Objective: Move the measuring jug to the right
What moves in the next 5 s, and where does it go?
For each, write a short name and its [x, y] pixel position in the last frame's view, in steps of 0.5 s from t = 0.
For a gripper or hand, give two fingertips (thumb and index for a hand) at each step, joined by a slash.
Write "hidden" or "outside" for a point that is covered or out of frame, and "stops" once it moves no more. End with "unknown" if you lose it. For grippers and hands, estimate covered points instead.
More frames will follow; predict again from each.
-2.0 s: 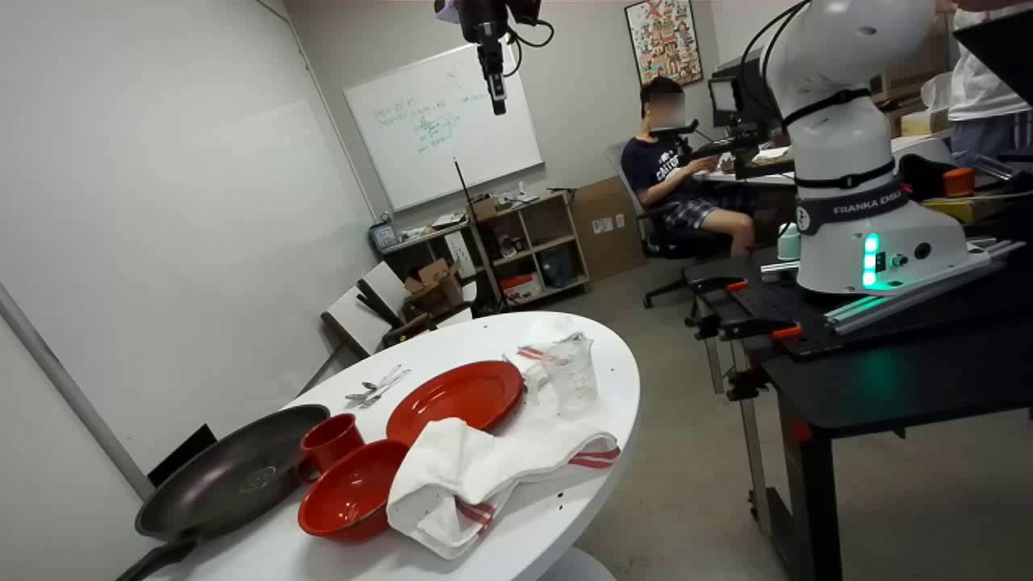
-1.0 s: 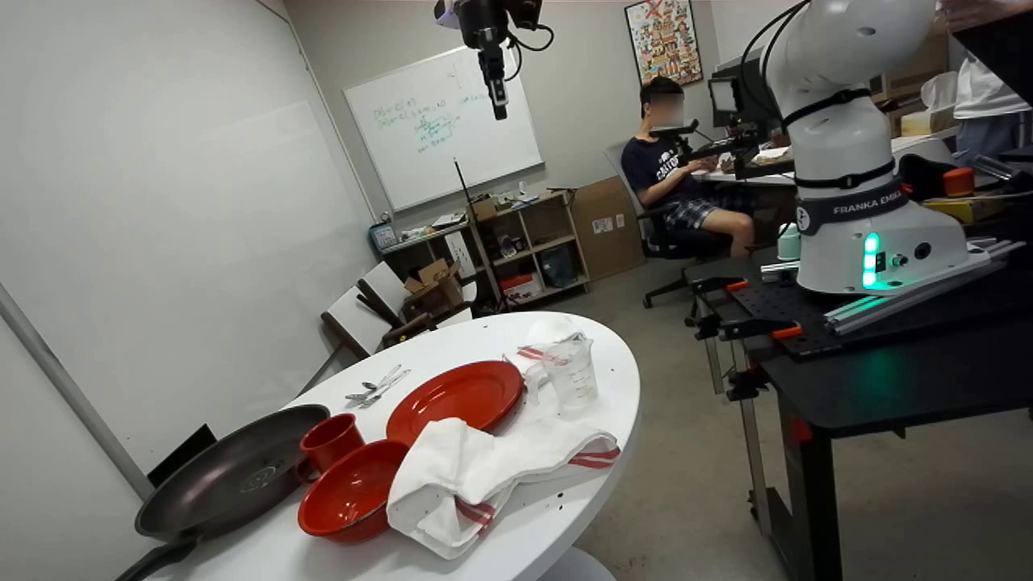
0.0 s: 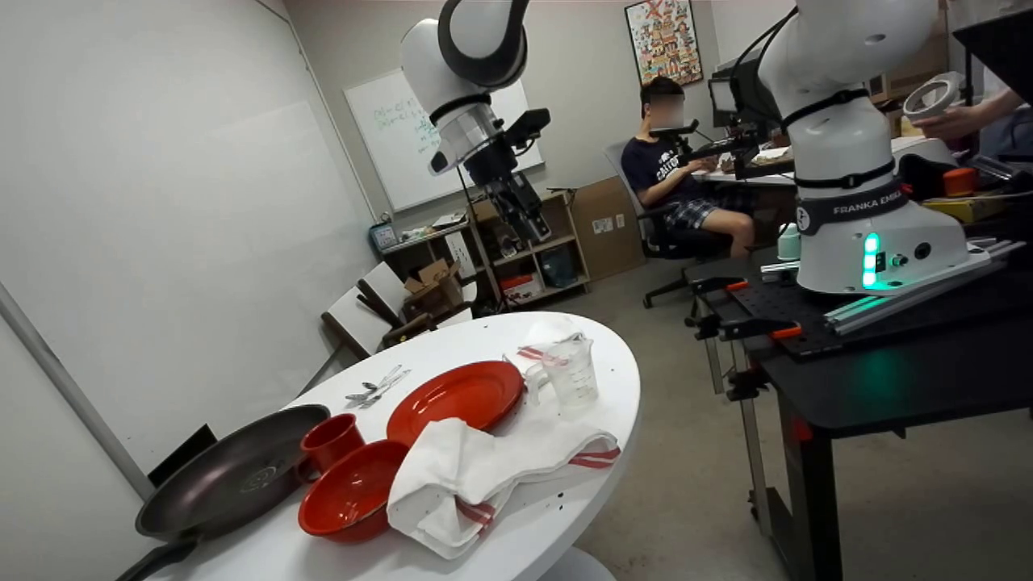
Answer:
clear plastic measuring jug: [566, 378] [566, 378] [566, 378] [566, 378] [566, 378] [566, 378] [556, 362] [544, 342] [528, 319] [496, 282] [467, 254]
human hand on the right: [933, 110]/[912, 123] [944, 122]/[925, 133] [954, 134]/[939, 144] outside outside outside outside outside [920, 71]/[899, 80] [894, 81]/[878, 91] [872, 93]/[859, 103]
gripper: [527, 239]/[544, 237] [533, 297]/[557, 298] [525, 320]/[551, 323] [535, 325]/[562, 328] [543, 338]/[569, 342] [547, 363]/[573, 368] [559, 375]/[569, 377] [554, 370]/[555, 370] [529, 318]/[530, 318] [500, 263]/[501, 263] [476, 256]/[476, 257]

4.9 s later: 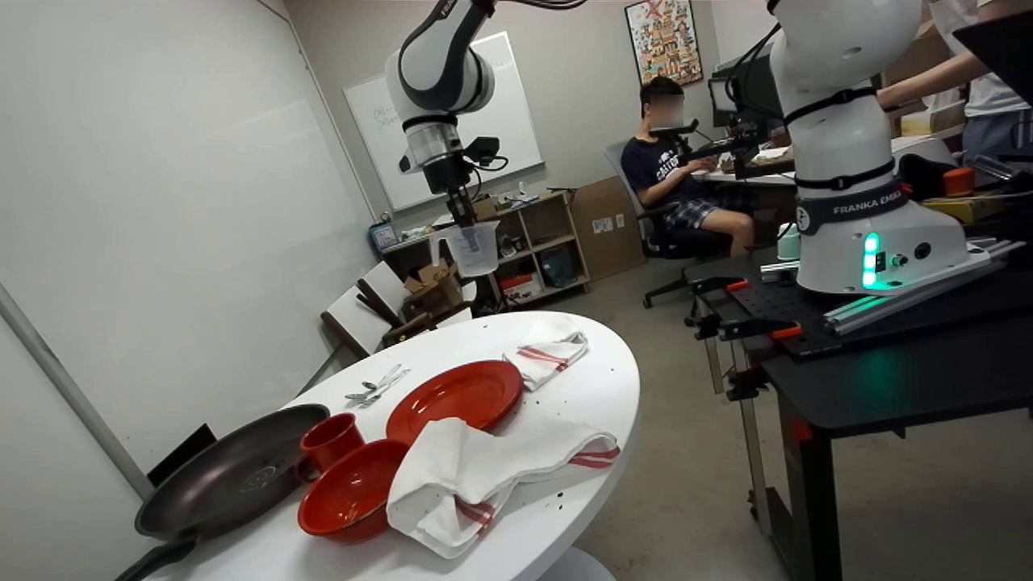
clear plastic measuring jug: [468, 250] [459, 278] [452, 307] [459, 316] [465, 325] [471, 334] stops
human hand on the right: [872, 90]/[859, 100] [872, 107]/[859, 119] [873, 118]/[860, 129] [875, 123]/[863, 134] [878, 128]/[866, 139] [880, 131]/[868, 142] [880, 111]/[869, 123] [881, 91]/[870, 103] [881, 74]/[870, 86] outside outside
gripper: [478, 255]/[478, 255] [469, 279]/[469, 279] [461, 306]/[461, 306] [466, 317]/[466, 317] [477, 324]/[477, 324] [481, 333]/[481, 333] [485, 335]/[484, 338] [475, 318]/[471, 328] [451, 289]/[444, 299] [432, 258]/[427, 262] [436, 222]/[438, 220]

